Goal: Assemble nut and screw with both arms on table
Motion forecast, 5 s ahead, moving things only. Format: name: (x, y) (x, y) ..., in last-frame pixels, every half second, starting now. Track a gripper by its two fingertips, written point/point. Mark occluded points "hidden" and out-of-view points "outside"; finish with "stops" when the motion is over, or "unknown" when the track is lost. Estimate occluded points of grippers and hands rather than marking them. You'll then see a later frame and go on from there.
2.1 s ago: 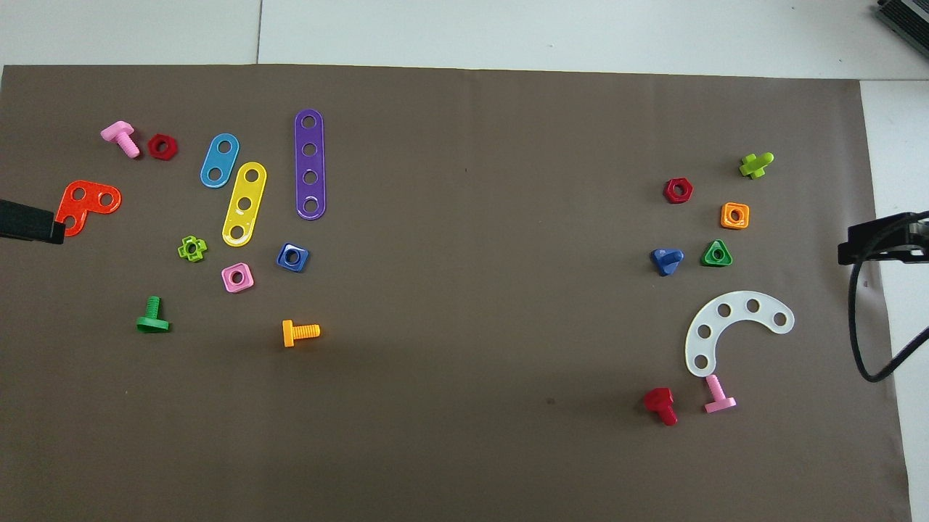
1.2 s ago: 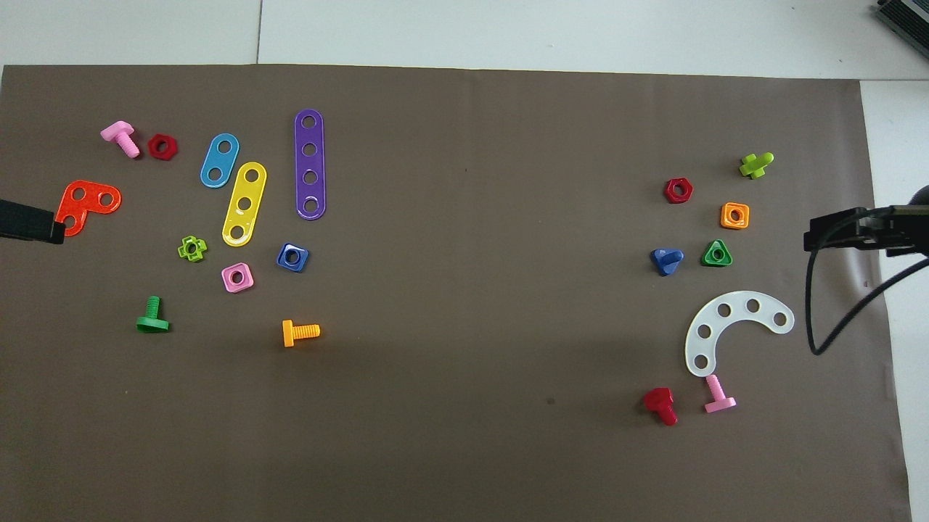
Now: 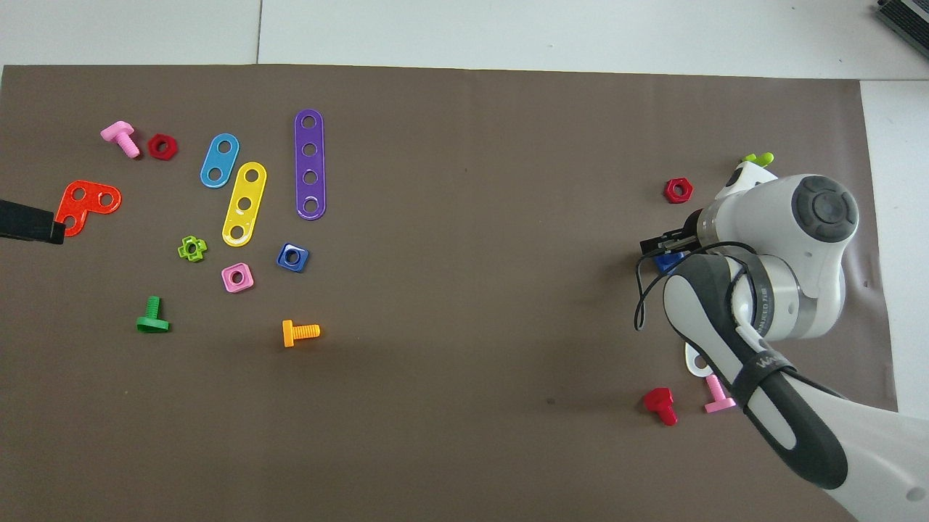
blue triangular-head screw: (666, 261) (666, 261) (666, 261) (676, 234) (603, 226) (512, 252) hidden hidden (446, 277) stops
robot's left gripper: (51, 232)/outside (51, 232)/outside (51, 232)/outside (51, 232)/outside (51, 232)/outside (51, 232)/outside (52, 232)/outside (56, 234)/outside (67, 220)/outside (151, 221)/(81, 212) (224, 228)/(165, 217)
robot's right gripper: (694, 233)/(651, 244) (681, 244)/(658, 252) (676, 250)/(667, 253) (688, 230)/(677, 232) (613, 211)/(601, 212) (496, 252)/(484, 252) (464, 266)/(454, 266) (456, 271)/(442, 270) (514, 246)/(461, 239) (687, 195)/(627, 181) (818, 236)/(750, 222)

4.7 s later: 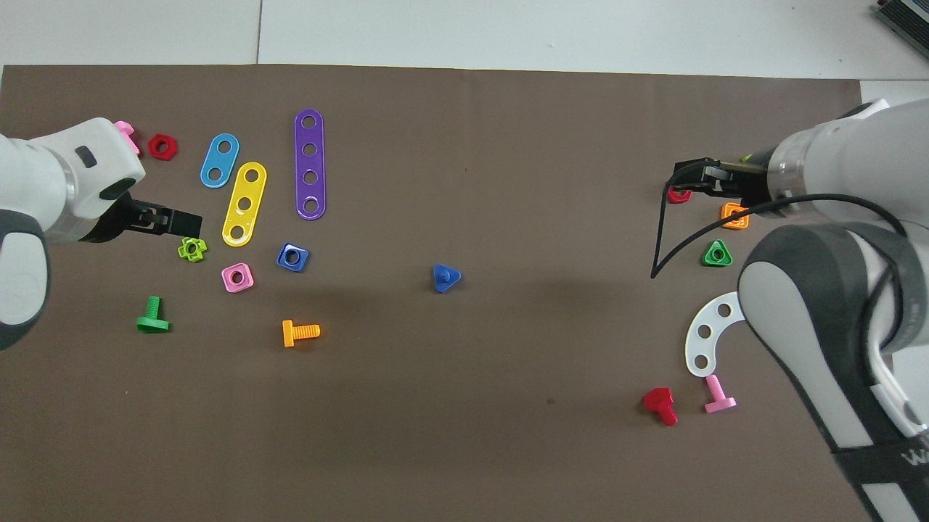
blue square nut: (293, 257) (293, 257) (293, 257) (293, 257) (293, 257) (293, 257) (293, 257) (293, 257) (333, 239) (399, 238) hidden
robot's left gripper: (184, 225)/(118, 214) (238, 231)/(181, 219) (278, 241)/(225, 226) (302, 249)/(253, 233) (313, 261)/(267, 245) (312, 260)/(268, 245) (310, 262)/(269, 249) (303, 258)/(280, 250) (326, 231)/(301, 222) (411, 240)/(386, 234) (447, 258)/(422, 252)
robot's right gripper: (737, 196)/(674, 182) (861, 259)/(791, 245) outside/(854, 260) outside/(861, 248) outside/(871, 246) outside/(872, 245) outside/(858, 248) outside/(858, 249) outside/(847, 251) stops

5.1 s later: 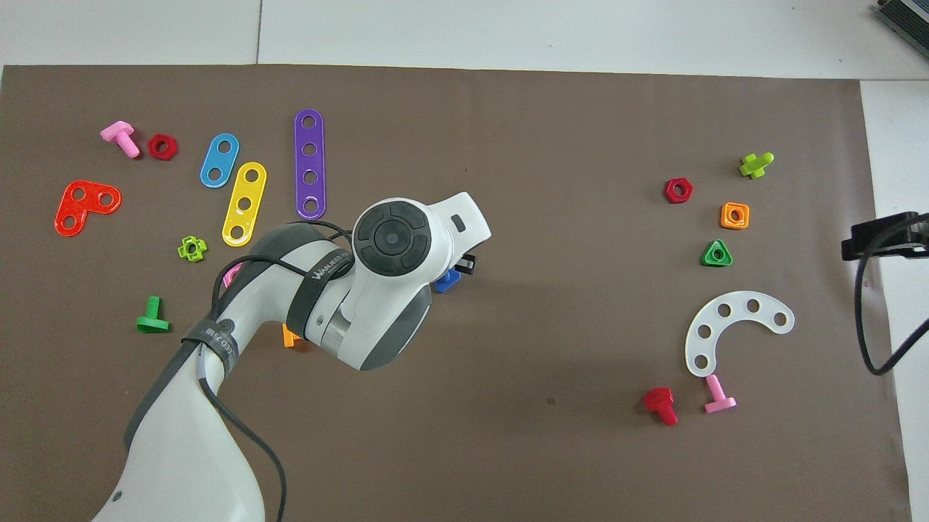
robot's left gripper: (447, 259)/(422, 252) (454, 268)/(429, 261) (457, 271)/(432, 264) (454, 278)/(429, 272) (456, 277)/(431, 271) (465, 271)/(413, 260) (406, 254)/(348, 248) (285, 243)/(220, 241) (156, 247)/(84, 239) (68, 224)/outside (56, 214)/outside

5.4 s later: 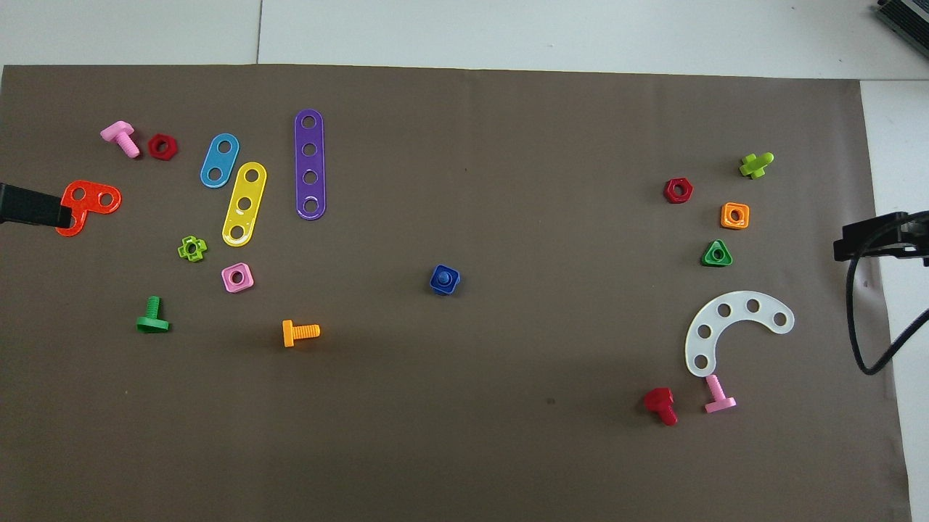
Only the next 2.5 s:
robot's left gripper: (58, 215)/outside (65, 225)/outside (68, 238)/outside stops

